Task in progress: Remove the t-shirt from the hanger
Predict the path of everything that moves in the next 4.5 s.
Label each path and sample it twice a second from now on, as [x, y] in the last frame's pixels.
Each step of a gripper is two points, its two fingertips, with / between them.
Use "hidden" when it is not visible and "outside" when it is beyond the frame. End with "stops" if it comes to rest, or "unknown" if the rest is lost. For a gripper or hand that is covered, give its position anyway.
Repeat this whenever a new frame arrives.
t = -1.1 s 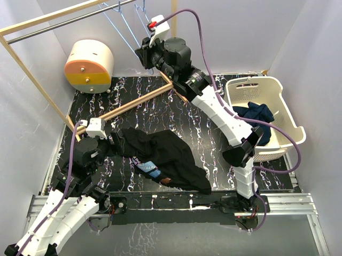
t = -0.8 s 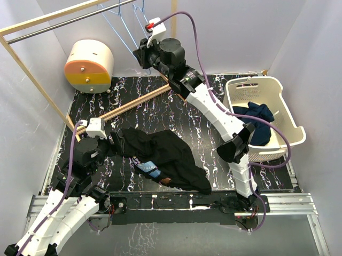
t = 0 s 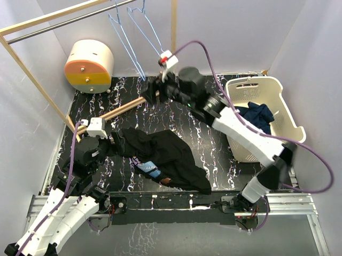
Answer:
black printed t-shirt: [164, 159] [164, 159] [164, 159] [166, 154] [198, 109] [266, 65] [276, 87] [254, 116] stops
robot's right gripper: [141, 94]/[151, 86] [157, 167]/[165, 153] [155, 175]/[162, 160] [162, 159]/[163, 158] [220, 75]/[221, 75] [315, 18]/[316, 19] [286, 59]/[287, 59] [242, 115]/[242, 115] [239, 101]/[252, 110] [232, 94]/[248, 94]

